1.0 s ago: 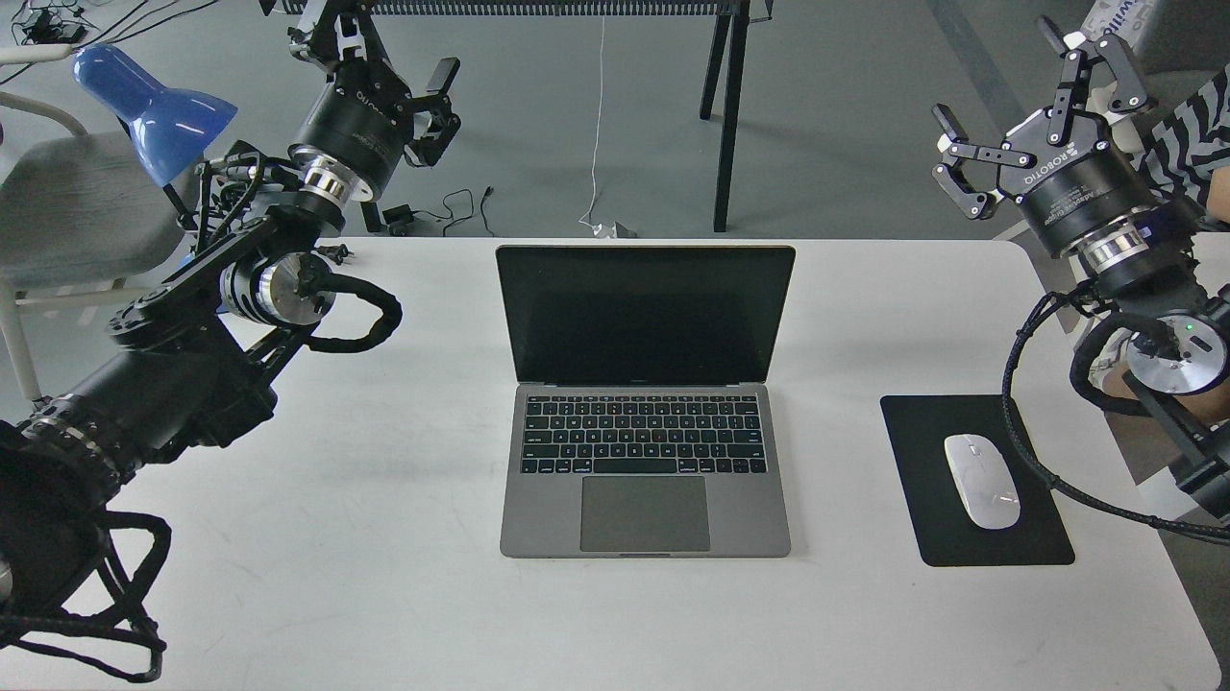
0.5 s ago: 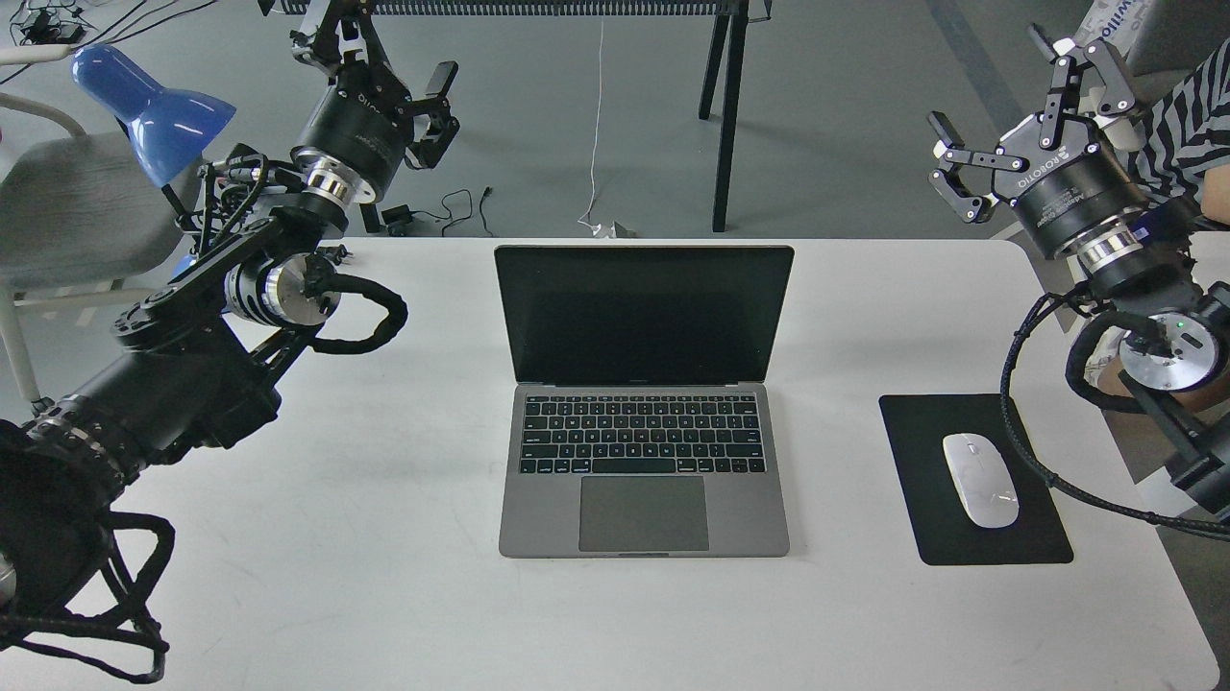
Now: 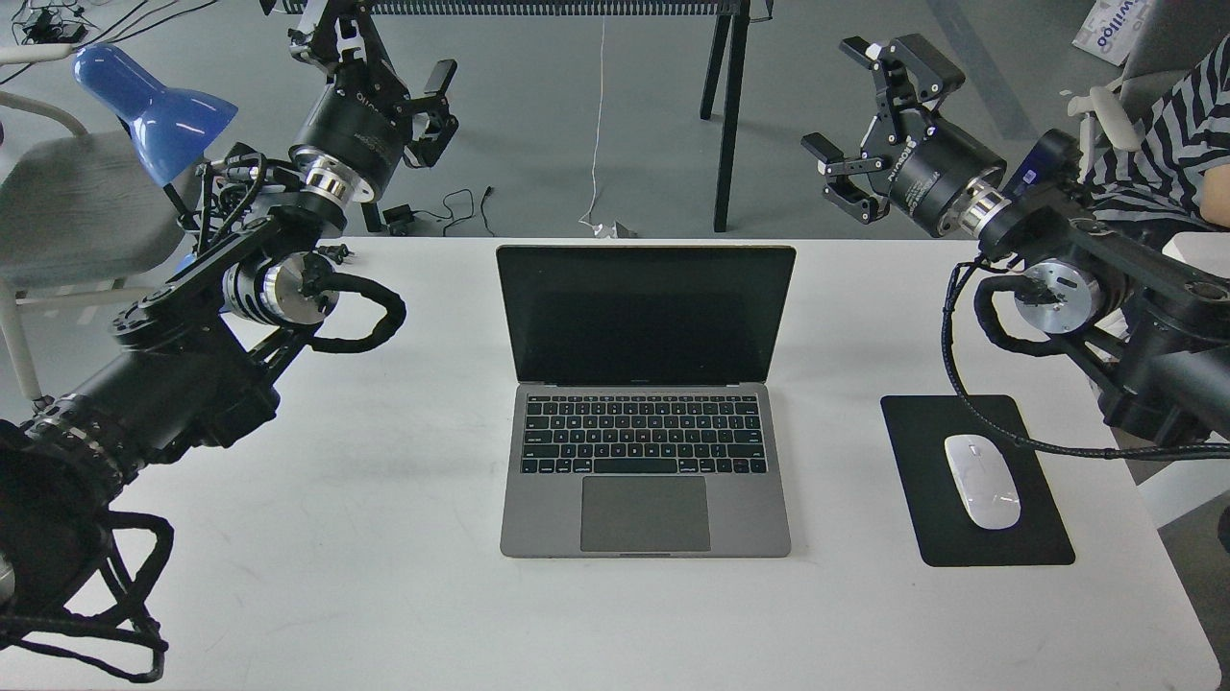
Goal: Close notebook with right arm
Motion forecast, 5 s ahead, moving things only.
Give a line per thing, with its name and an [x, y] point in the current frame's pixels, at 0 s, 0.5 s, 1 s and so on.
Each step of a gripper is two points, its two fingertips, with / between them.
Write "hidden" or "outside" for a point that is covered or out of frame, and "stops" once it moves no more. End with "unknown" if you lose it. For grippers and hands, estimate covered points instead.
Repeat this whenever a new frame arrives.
grey laptop: [646, 401] [646, 402] [646, 407] [646, 409] [646, 428] [646, 453] [646, 466] stops
robot's right gripper: [847, 44]/[809, 133] [752, 83]/[750, 163] [699, 137]/[719, 205] [702, 158]/[726, 223] [668, 220]/[698, 281] [633, 286]/[673, 337] [608, 387]/[658, 424] [623, 461]/[677, 488] [624, 467]/[680, 491] [605, 399]/[657, 430] [716, 1]/[704, 94]

